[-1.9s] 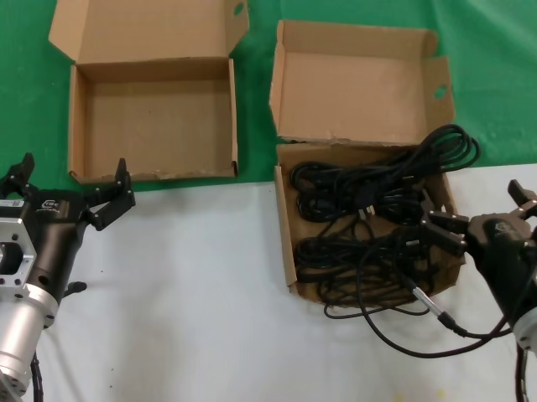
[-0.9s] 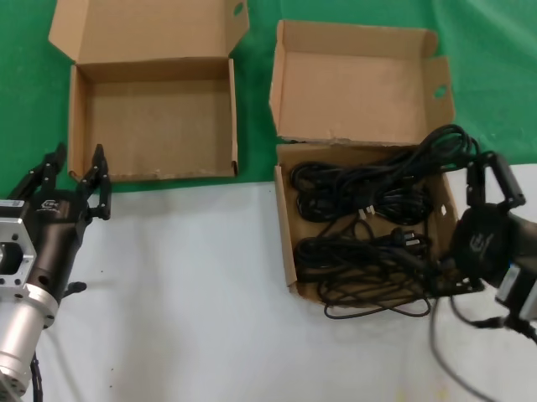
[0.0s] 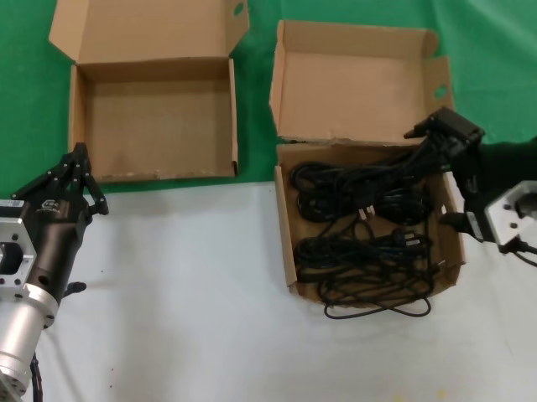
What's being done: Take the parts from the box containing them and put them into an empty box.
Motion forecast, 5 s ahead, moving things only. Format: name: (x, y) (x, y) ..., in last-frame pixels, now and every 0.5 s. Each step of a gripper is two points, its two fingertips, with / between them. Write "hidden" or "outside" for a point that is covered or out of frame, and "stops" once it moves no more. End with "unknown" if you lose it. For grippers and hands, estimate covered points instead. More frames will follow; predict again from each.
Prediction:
bundled black power cord: (405, 171) (405, 171) (405, 170) (405, 170) (406, 164) (360, 122) (263, 76) (175, 58) (180, 95) stops
robot's right gripper: (443, 221)/(408, 142) (430, 215)/(394, 143) (420, 211)/(389, 152) (409, 193)/(393, 161) (400, 181)/(393, 168) (376, 138)/(371, 126) (236, 75)/(230, 61) (171, 64)/(164, 50) (194, 46)/(183, 12) (274, 49)/outside (313, 95)/outside

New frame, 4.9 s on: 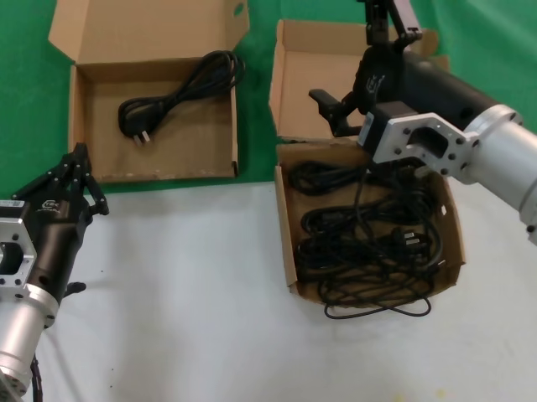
robot's left gripper: (78, 145)/(84, 146) (73, 147)/(87, 147) (58, 151)/(98, 152) (37, 159)/(113, 161) (27, 164)/(117, 167) (23, 168)/(118, 170) stops
robot's right gripper: (312, 91)/outside (311, 109)/(353, 9) (318, 123)/(380, 35) (337, 137)/(416, 68) (368, 155)/(454, 110) (405, 182)/(493, 161) (415, 190)/(502, 175) stops

